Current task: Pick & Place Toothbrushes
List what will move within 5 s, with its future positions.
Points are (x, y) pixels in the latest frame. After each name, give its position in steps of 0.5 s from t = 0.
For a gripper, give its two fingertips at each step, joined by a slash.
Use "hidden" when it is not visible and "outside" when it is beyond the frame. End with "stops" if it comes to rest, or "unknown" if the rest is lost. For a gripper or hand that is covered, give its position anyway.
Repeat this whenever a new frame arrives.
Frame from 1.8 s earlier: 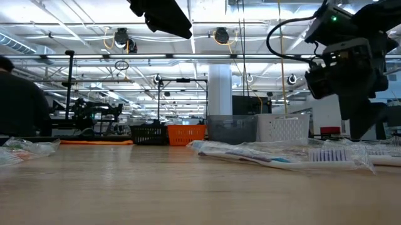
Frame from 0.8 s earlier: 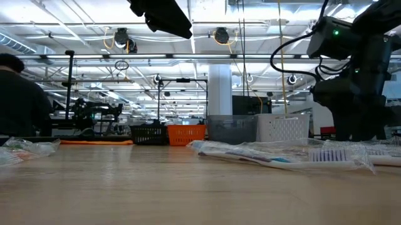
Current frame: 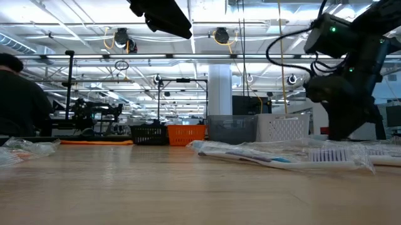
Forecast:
wrapped blue toothbrush: (347, 142) (326, 129) (270, 69) (248, 16) (241, 8) (240, 10) (239, 12) (238, 17) (231, 24) (215, 38) (199, 52)
robot's left gripper: (191, 37)/(190, 29) (191, 36)/(190, 28) (197, 29)/(197, 20) (212, 10)/outside (223, 9)/outside (235, 19)/(242, 5) (246, 18)/(250, 9) (247, 12)/(247, 12) (245, 13)/(245, 12) (217, 30)/(217, 29) (197, 56)/(197, 56)
robot's right gripper: (331, 145)/(331, 145) (295, 117)/(295, 117) (253, 50)/(253, 50) (249, 3)/(249, 3) outside outside outside outside outside outside/(242, 7) outside/(244, 3)

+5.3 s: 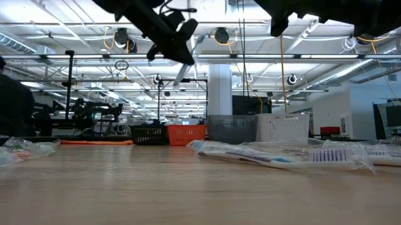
wrapped blue toothbrush: (189, 61) (183, 84) (181, 107) (182, 123) hidden hidden hidden hidden hidden hidden hidden
robot's left gripper: (192, 65)/(193, 65) (180, 84)/(180, 84) (185, 101)/(185, 100) (188, 116)/(188, 116) (186, 116)/(189, 116) (185, 116)/(189, 115) (186, 114)/(195, 113) (156, 108)/(159, 106) (88, 107)/(80, 104) (58, 103)/(42, 101) (24, 133)/(2, 138)

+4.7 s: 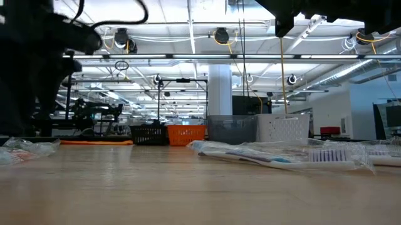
wrapped green toothbrush: (23, 147) (23, 147) (20, 149) (28, 149) (53, 128) (125, 83) (184, 37) (194, 21) (202, 7) stops
robot's left gripper: (42, 116)/(23, 116) (20, 139)/outside (20, 150)/(3, 156) (9, 154)/(8, 155) (53, 130)/(53, 130) (130, 85)/(130, 85) (186, 41)/(186, 41) (204, 9)/(204, 8) (206, 0)/outside stops

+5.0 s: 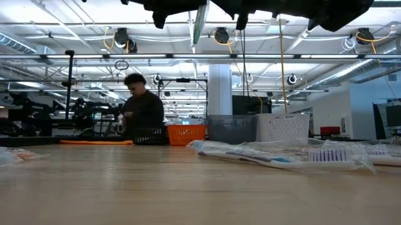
wrapped green toothbrush: (202, 9) (202, 9) (202, 11) (208, 32) (214, 53) (220, 74) (226, 95) (223, 103) (220, 111) (220, 116) hidden
robot's left gripper: (205, 2)/(205, 2) (205, 3)/(205, 2) (204, 7)/(206, 0) (199, 24)/(203, 12) (191, 39)/(197, 31) (190, 41)/(196, 33) (190, 42)/(196, 34) stops
robot's right gripper: outside outside outside (202, 12)/(202, 13) (207, 39)/(207, 39) (222, 62)/(222, 63) (224, 88)/(225, 89) (220, 100)/(221, 100) (218, 102)/(221, 104) (216, 101)/(223, 106) (218, 105)/(227, 110)

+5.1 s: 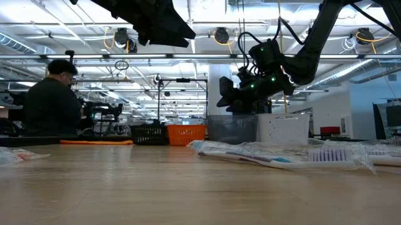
wrapped gray and white toothbrush: (301, 147) (301, 147) (301, 147) (301, 147) (301, 147) (301, 147) (302, 148) (300, 144) (250, 76) (230, 54) (220, 34)
robot's left gripper: (189, 45)/(195, 37) (187, 47)/(194, 39) (187, 47)/(194, 39) (187, 47)/(194, 39) (188, 46)/(194, 39) (188, 47)/(194, 39) (188, 46)/(194, 39) (187, 47)/(194, 39) (189, 44)/(195, 35) (192, 38)/(198, 27) (203, 8)/outside
robot's right gripper: (218, 105)/(227, 110) (217, 92)/(223, 98) (231, 84)/(234, 94) (272, 105)/(275, 114) (291, 135)/(296, 141) (298, 142)/(303, 146) (303, 164)/(307, 165) (294, 148)/(294, 148) (237, 72)/(237, 73) (221, 52)/(221, 53) (211, 27)/(211, 27)

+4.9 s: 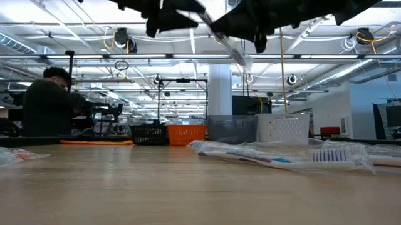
wrapped gray and white toothbrush: (221, 36) (217, 26) (216, 27) (213, 37) (187, 47) (164, 80) (153, 91) (145, 95) (150, 101) (154, 109) (155, 111)
robot's left gripper: (199, 21)/(205, 6) (205, 0)/outside outside (205, 1)/(205, 0) (187, 22)/(188, 22) (167, 64)/(168, 64) (158, 76)/(158, 76) (150, 86)/(151, 86) (151, 93)/(152, 93) (162, 103)/(163, 103) (161, 106)/(163, 106)
robot's right gripper: (212, 29)/(212, 30) (210, 21)/(210, 22) (210, 21)/(210, 21) (210, 26)/(212, 32) (211, 42)/(215, 49) (211, 42)/(215, 49) (212, 44)/(216, 51) (212, 44)/(216, 51) (212, 46)/(216, 52) (212, 48)/(216, 54) (213, 50)/(217, 56)

